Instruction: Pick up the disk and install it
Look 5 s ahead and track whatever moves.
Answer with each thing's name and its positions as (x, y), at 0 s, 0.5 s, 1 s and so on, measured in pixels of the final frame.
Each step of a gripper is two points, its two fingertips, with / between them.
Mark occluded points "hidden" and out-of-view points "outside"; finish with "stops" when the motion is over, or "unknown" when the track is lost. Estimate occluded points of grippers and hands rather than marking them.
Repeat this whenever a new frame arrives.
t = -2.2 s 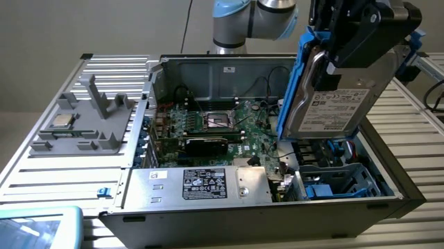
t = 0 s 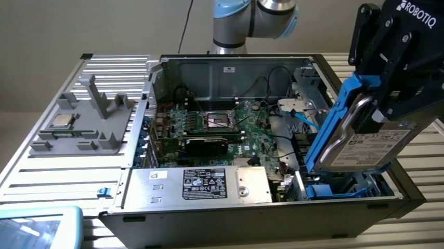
hard disk in blue caddy: (368, 127) (368, 132) (368, 133) (368, 134) (366, 138) (364, 139) (362, 139) (360, 140) (359, 142) (357, 143) (356, 144)
gripper: (354, 109)/(365, 128) (354, 115)/(365, 133) (354, 116)/(364, 134) (353, 116)/(364, 134) (351, 120)/(361, 138) (350, 122)/(359, 139) (347, 122)/(357, 139) (347, 123)/(357, 140) (346, 125)/(356, 141) stops

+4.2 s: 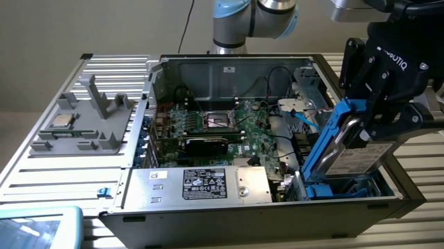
hard disk in blue caddy: (358, 142) (357, 144) (355, 145) (354, 146) (352, 147) (352, 149) (350, 150) (349, 152) (348, 153) (343, 161) (337, 170)
gripper: (345, 126)/(355, 143) (344, 126)/(353, 143) (343, 127)/(352, 144) (342, 130)/(351, 146) (341, 132)/(350, 148) (340, 134)/(349, 150) (339, 135)/(348, 152) (337, 138)/(346, 154) (336, 140)/(344, 156) (335, 142)/(343, 158) (334, 143)/(342, 159)

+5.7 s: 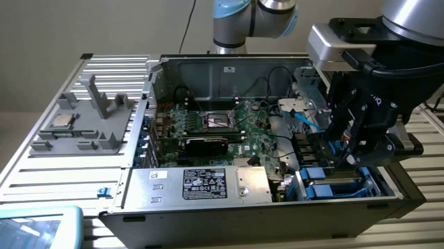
gripper: (332, 141)/(342, 162) (334, 139)/(346, 163) (341, 136)/(354, 160) (355, 126)/(371, 150) (366, 123)/(383, 147) (374, 121)/(391, 145) (374, 121)/(391, 145) (374, 121)/(391, 145) (374, 121)/(391, 145) (369, 118)/(385, 141) (368, 119)/(383, 141)

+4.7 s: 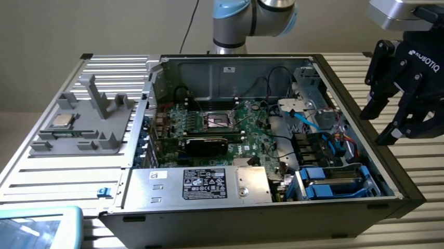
gripper: (368, 117)/(384, 140) (368, 119)/(383, 142) (367, 120)/(380, 142) (363, 119)/(376, 139) (363, 119)/(375, 140) (362, 121)/(373, 142) (361, 124)/(370, 144) (358, 127)/(365, 147) (352, 129)/(359, 149) (351, 129)/(357, 149) (349, 128)/(353, 148)

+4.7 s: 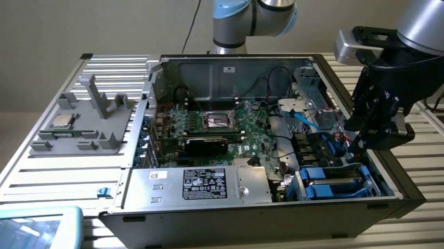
gripper: (351, 129)/(356, 149) (347, 127)/(352, 147) (345, 128)/(349, 147) (342, 128)/(345, 147) (339, 128)/(342, 147) (340, 129)/(342, 147) (337, 130)/(338, 148) (337, 130)/(338, 148) (337, 134)/(337, 146) (336, 133)/(337, 145) (335, 131)/(336, 142)

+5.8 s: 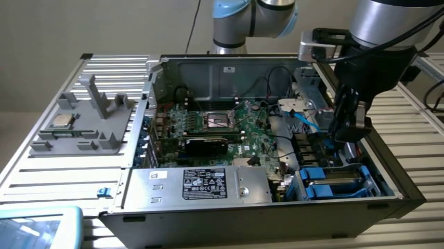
gripper: (335, 133)/(336, 144) (334, 135)/(335, 146) (334, 136)/(334, 147) (334, 137)/(334, 149) (334, 138)/(334, 150) (334, 139)/(334, 150) (335, 138)/(335, 151) (338, 133)/(339, 149) (344, 125)/(345, 140) (352, 118)/(354, 134) (354, 118)/(356, 134)

